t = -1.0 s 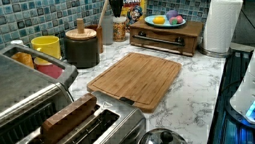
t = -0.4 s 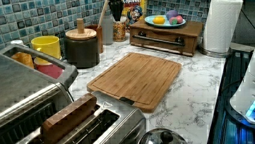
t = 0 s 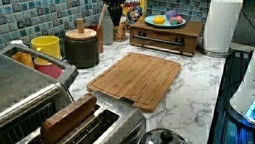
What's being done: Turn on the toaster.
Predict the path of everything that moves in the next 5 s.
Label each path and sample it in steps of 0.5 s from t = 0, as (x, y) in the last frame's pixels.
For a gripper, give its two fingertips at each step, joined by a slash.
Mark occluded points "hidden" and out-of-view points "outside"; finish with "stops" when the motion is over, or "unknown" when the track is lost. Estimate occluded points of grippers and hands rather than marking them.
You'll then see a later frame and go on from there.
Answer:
brown wooden toast slice: (70, 119) (70, 119) (70, 119) (70, 119) (70, 119) (70, 119) (70, 119) (70, 119) (70, 121) (69, 124) (69, 127)
black robot gripper: (116, 26)/(117, 25) (120, 39)/(122, 38) (124, 53)/(126, 52) (123, 63)/(124, 62) (122, 73)/(124, 72) (131, 82)/(133, 80) (137, 95)/(138, 93) (134, 104)/(136, 101) (132, 106)/(133, 104) (129, 108)/(131, 106) (126, 112)/(128, 110)

